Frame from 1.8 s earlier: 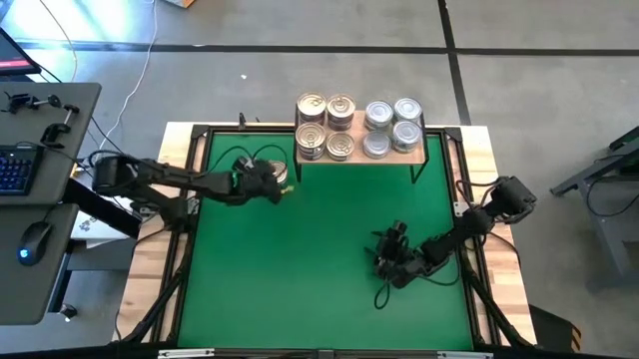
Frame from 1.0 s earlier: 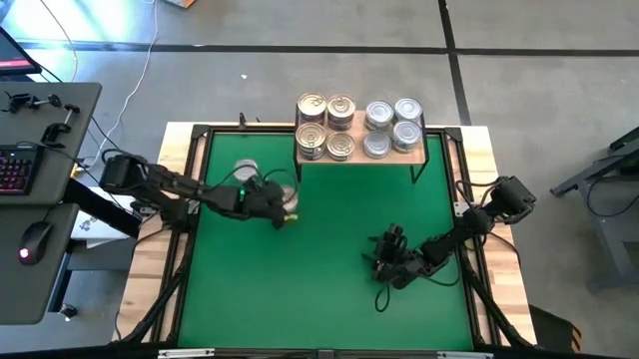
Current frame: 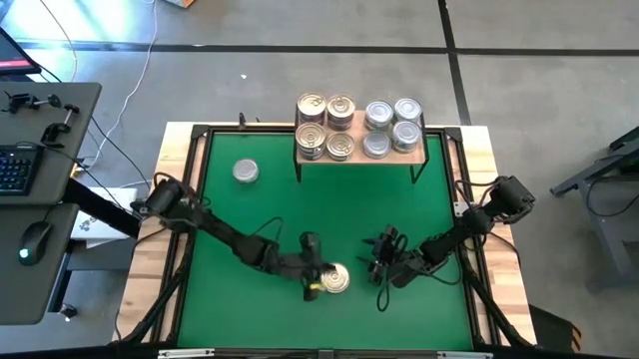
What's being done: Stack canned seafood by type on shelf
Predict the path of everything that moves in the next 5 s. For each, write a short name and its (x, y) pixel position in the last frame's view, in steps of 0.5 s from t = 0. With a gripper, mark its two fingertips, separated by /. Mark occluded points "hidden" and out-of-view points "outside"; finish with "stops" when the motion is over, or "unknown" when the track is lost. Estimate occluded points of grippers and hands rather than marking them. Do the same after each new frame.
gold-lidded can with pink label: (334, 277) (335, 274) (335, 271) hidden hidden hidden hidden (354, 268) stops
robot's left gripper: (336, 270)/(336, 270) (337, 258)/(337, 258) (333, 259)/(333, 259) (329, 256)/(329, 256) (330, 255)/(330, 255) (328, 257)/(328, 257) (315, 259)/(315, 259) (324, 271)/(324, 271) (343, 287)/(340, 301) (342, 265)/(344, 282) (347, 261)/(348, 280)
robot's right gripper: (355, 257)/(361, 242) (354, 256)/(360, 241) (354, 259)/(359, 244) (344, 281)/(344, 263) (348, 271)/(339, 257) (344, 262)/(333, 250) (344, 266)/(339, 256) (355, 271)/(353, 258) (357, 279)/(355, 266) stops

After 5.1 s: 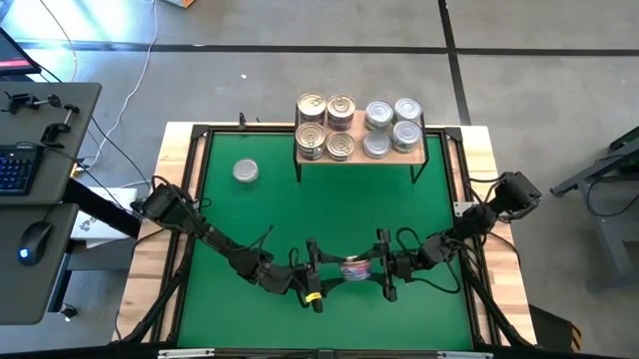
gold-lidded can with pink label: (355, 268) (344, 263) (329, 258) (334, 255) (341, 250) (343, 216) (340, 164) (339, 143) stops
robot's left gripper: (347, 262)/(349, 279) (339, 261)/(341, 274) (325, 252)/(327, 264) (326, 252)/(327, 264) (322, 249)/(325, 266) (300, 245)/(307, 261) stops
robot's right gripper: (356, 276)/(354, 263) (354, 275)/(353, 252) (345, 268)/(343, 248) (333, 263)/(329, 244) (336, 260)/(335, 248) (350, 219)/(351, 210) (341, 155)/(341, 144) (340, 147)/(340, 136) (341, 151)/(341, 135) (344, 154)/(343, 138) (346, 155)/(346, 137)

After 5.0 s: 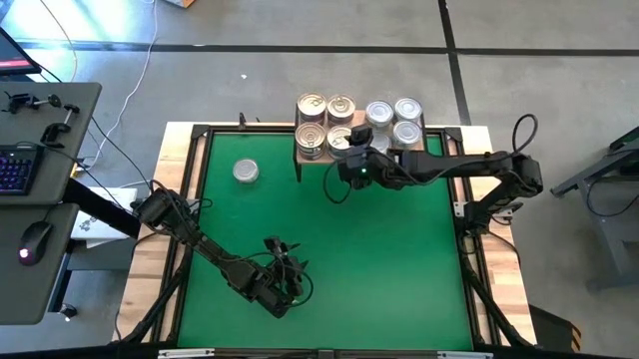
silver can: (246, 171) (246, 171) (246, 171) (246, 171) (246, 171) hidden hidden (291, 229) (332, 272) (336, 278) (340, 254)
robot's left gripper: (301, 245)/(308, 261) (295, 246)/(303, 261) (296, 247)/(302, 259) (260, 222)/(267, 228) (237, 177)/(237, 177) (245, 169)/(245, 169) (252, 183)/(252, 183) (285, 231)/(285, 231) (329, 275)/(329, 275) (337, 265)/(337, 265) (332, 260)/(332, 260)
robot's right gripper: (346, 155)/(346, 137) (341, 180)/(343, 162) (340, 165)/(341, 157) (337, 243)/(336, 239) (355, 275)/(355, 273) (355, 276)/(355, 274) (355, 276)/(355, 274) (354, 276)/(354, 274) (354, 276)/(354, 274) (356, 285)/(355, 283) (356, 286)/(355, 283)

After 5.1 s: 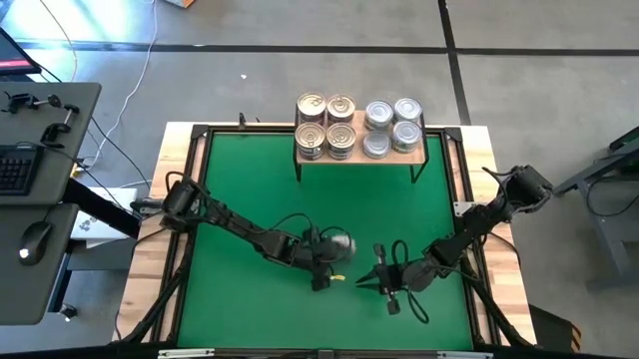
silver can: (341, 247) (344, 248) (346, 249) (342, 271) (342, 271) (342, 269) (342, 264) stops
robot's left gripper: (333, 259)/(333, 259) (337, 251)/(337, 251) (346, 222)/(346, 222) (347, 261)/(347, 261) (346, 251)/(346, 251) (343, 256)/(343, 256) (341, 252)/(341, 252) stops
robot's right gripper: (356, 286)/(356, 284) (360, 251)/(361, 236) (363, 264)/(365, 249) (367, 275)/(369, 260) (366, 274)/(368, 258) (366, 274)/(368, 258) (362, 286)/(362, 270) (353, 286)/(351, 270) (352, 285)/(351, 269) (351, 279)/(351, 264) (353, 280)/(350, 266)

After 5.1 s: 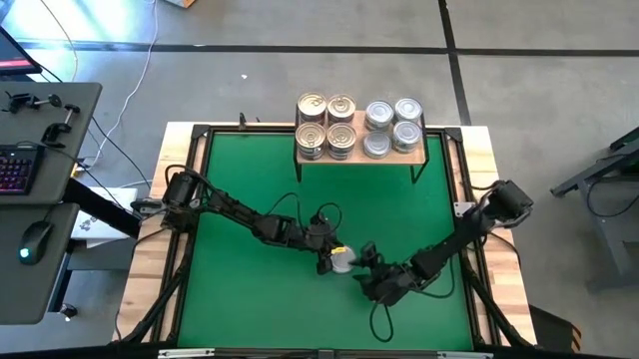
silver can: (342, 259) (342, 258) (342, 256) (342, 256) (342, 260) (347, 270) (358, 243) (369, 202) (377, 146) stops
robot's left gripper: (337, 249)/(337, 249) (337, 247)/(337, 247) (337, 247)/(337, 247) (335, 247)/(335, 247) (334, 249)/(334, 249) (329, 248)/(329, 248) (307, 244)/(307, 244) (293, 249)/(293, 249) stops
robot's right gripper: (352, 277)/(349, 264) (346, 271)/(343, 260) (344, 276)/(340, 264) (344, 259)/(342, 249) (342, 261)/(342, 253) (349, 274)/(350, 266) (357, 272)/(359, 264) (375, 193)/(380, 186) (380, 152)/(382, 145) (381, 147)/(383, 138) (380, 148)/(382, 138)

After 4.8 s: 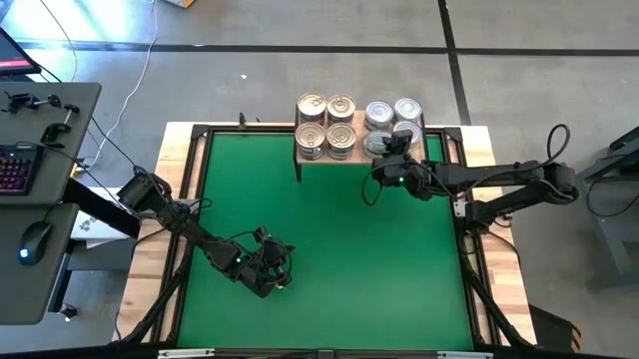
robot's left gripper: (295, 248)/(295, 248) (295, 248)/(295, 248) (295, 248)/(295, 248) (295, 248)/(295, 248) (295, 248)/(295, 248) (295, 248)/(295, 248) (295, 249)/(295, 249) (295, 249)/(295, 249) (295, 249)/(295, 249) (314, 264)/(314, 264) (325, 242)/(325, 242)
robot's right gripper: (381, 146)/(383, 137) (379, 150)/(382, 136) (379, 147)/(382, 132) (381, 154)/(385, 138) (372, 175)/(375, 159) (375, 161)/(377, 154) (376, 159)/(378, 153) (379, 153)/(381, 147) (371, 199)/(371, 193) (399, 232)/(399, 232) (413, 229)/(413, 228)

